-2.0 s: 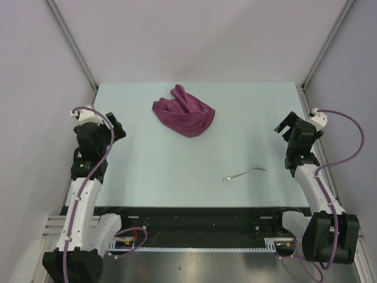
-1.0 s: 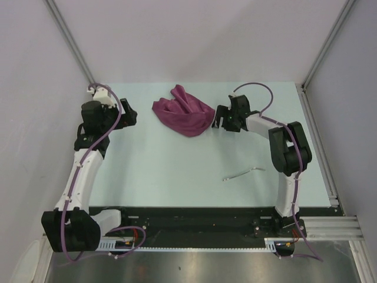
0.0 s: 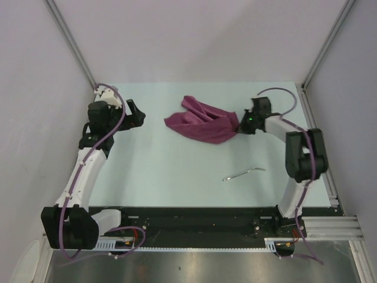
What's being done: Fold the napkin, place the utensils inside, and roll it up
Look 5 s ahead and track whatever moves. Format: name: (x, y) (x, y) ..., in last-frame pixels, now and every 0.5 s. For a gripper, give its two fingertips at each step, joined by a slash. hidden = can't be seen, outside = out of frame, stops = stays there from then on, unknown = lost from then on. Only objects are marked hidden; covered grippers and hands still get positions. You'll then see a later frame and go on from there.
maroon cloth napkin: (204, 122) (226, 132) (230, 131) (230, 131) (230, 131) (230, 131) (230, 132) (230, 140) (230, 140) (230, 140) (221, 142)
robot's left gripper: (126, 118)/(144, 115) (142, 122)/(158, 119) (137, 116)/(154, 113) (136, 117)/(152, 114) (136, 117)/(152, 114) (136, 119)/(152, 115) (153, 121)/(168, 118) (190, 140)/(203, 137) (200, 137)/(209, 133) (207, 129)/(207, 129) (186, 137)/(186, 137)
robot's right gripper: (237, 131)/(237, 131) (231, 123)/(244, 124) (184, 137)/(191, 134) (188, 137)/(194, 135) (189, 138)/(194, 136) (191, 138)/(191, 138) (204, 136)/(204, 136) (232, 158)/(232, 158) (238, 154)/(238, 154) (236, 155)/(236, 155) (226, 157)/(226, 157)

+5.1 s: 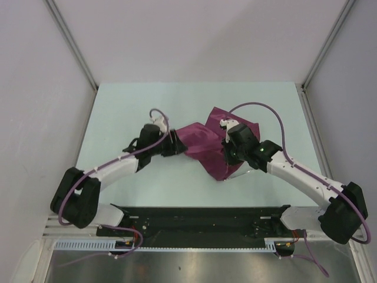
maroon cloth napkin: (220, 143) (218, 143) (218, 143) (218, 143) (218, 143) (213, 138) (195, 119) (178, 102) (180, 119) (176, 113) (163, 97)
robot's left gripper: (179, 149)/(187, 147) (153, 144)/(164, 141) (165, 131)/(172, 130) (167, 133)/(174, 134) (169, 131)/(173, 132) (174, 130)/(174, 130) (144, 82)/(144, 82) (97, 59)/(97, 59) (104, 60)/(104, 60) (107, 67)/(107, 67) (63, 60)/(63, 60)
robot's right gripper: (225, 158)/(225, 158) (223, 159)/(223, 159) (223, 159)/(223, 159) (222, 159)/(222, 159) (222, 159)/(222, 159) (229, 149)/(229, 149) (235, 88)/(235, 88) (249, 67)/(249, 67) (247, 57)/(247, 57) (231, 66)/(231, 66) (227, 71)/(227, 71)

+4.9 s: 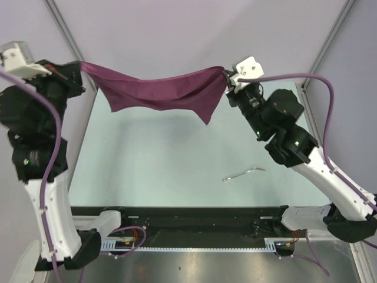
maroon cloth napkin: (162, 92) (167, 116) (172, 137) (176, 138) (176, 138) (176, 138) (176, 138) (170, 135) stops
robot's left gripper: (77, 61)/(77, 61) (54, 57)/(54, 57) (112, 94)/(112, 94) (114, 102)/(130, 98) (149, 116)/(165, 112) (144, 115)/(161, 113) (140, 114)/(156, 112) (135, 114)/(152, 111) (166, 126)/(179, 127) (172, 136)/(181, 136) (173, 134)/(179, 135)
robot's right gripper: (225, 70)/(225, 70) (231, 54)/(231, 54) (217, 74)/(217, 74) (218, 94)/(233, 94) (231, 121)/(246, 126) (226, 147)/(237, 151) (227, 156)/(233, 158) (188, 138)/(195, 138) (218, 132)/(231, 135) (227, 132)/(239, 135) (229, 131)/(241, 135)

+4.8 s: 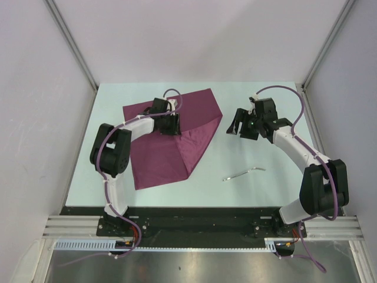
maroon cloth napkin: (170, 134) (170, 134) (170, 134) (170, 134) (168, 134) (165, 132) (162, 130) (159, 129) (158, 128) stops
robot's left gripper: (174, 134)/(181, 134) (174, 135)/(178, 135) (175, 136)/(180, 137) (177, 137)/(177, 137) (174, 137)/(174, 137) (156, 125)/(156, 125) (150, 117)/(150, 117) (141, 112)/(141, 112) (132, 112)/(132, 112) (131, 109)/(131, 109) (129, 108)/(129, 108)
robot's right gripper: (228, 132)/(240, 135) (229, 131)/(241, 135) (229, 132)/(241, 136) (229, 132)/(241, 136) (232, 132)/(245, 136) (237, 127)/(250, 132) (236, 127)/(250, 132) (235, 128)/(249, 133) (233, 130)/(247, 135) stops

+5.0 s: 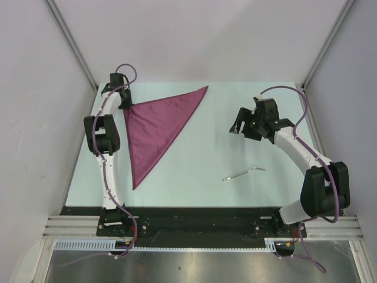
silver fork: (244, 173) (244, 173) (244, 173) (244, 173) (244, 173) (244, 173) (244, 173) (246, 175) (235, 164) (230, 159) (229, 159)
robot's left gripper: (129, 108)/(129, 108) (127, 106)/(127, 106) (119, 107)/(133, 104) (120, 87)/(136, 84) (136, 114)/(154, 113) (149, 115)/(166, 115) (150, 115)/(167, 115) (160, 117)/(176, 119) (209, 147)/(219, 154) (218, 164)/(227, 170) (222, 164)/(229, 169)
robot's right gripper: (230, 131)/(244, 135) (229, 131)/(242, 135) (228, 131)/(241, 136) (236, 142)/(250, 148) (249, 151)/(262, 160) (250, 155)/(261, 167) (250, 158)/(259, 168) (252, 165)/(252, 165) (239, 150)/(239, 150) (233, 146)/(233, 146) (231, 146)/(231, 146)

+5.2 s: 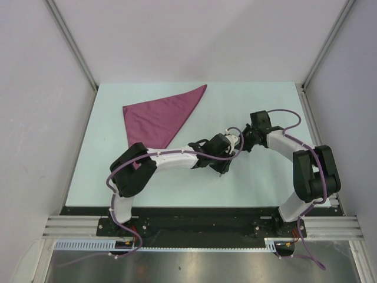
silver fork: (229, 159) (226, 156) (223, 149) (191, 132) (171, 123) (167, 127) (165, 128) stops
robot's left gripper: (223, 167)/(228, 170) (221, 168)/(221, 168) (219, 162)/(219, 162) (184, 137)/(184, 137) (166, 134)/(166, 134) (163, 137)/(163, 137) (160, 138)/(163, 136) (153, 135)/(164, 130) (140, 117)/(155, 115) (138, 121)/(154, 119) (138, 118)/(154, 116)
robot's right gripper: (231, 146)/(231, 146) (231, 147)/(231, 147) (236, 130)/(244, 139) (243, 132)/(250, 140) (240, 133)/(247, 141) (242, 134)/(249, 142) (241, 136)/(249, 144) (241, 136)/(249, 144) (228, 125)/(235, 132) (204, 103)/(208, 107) (196, 101)/(199, 104)

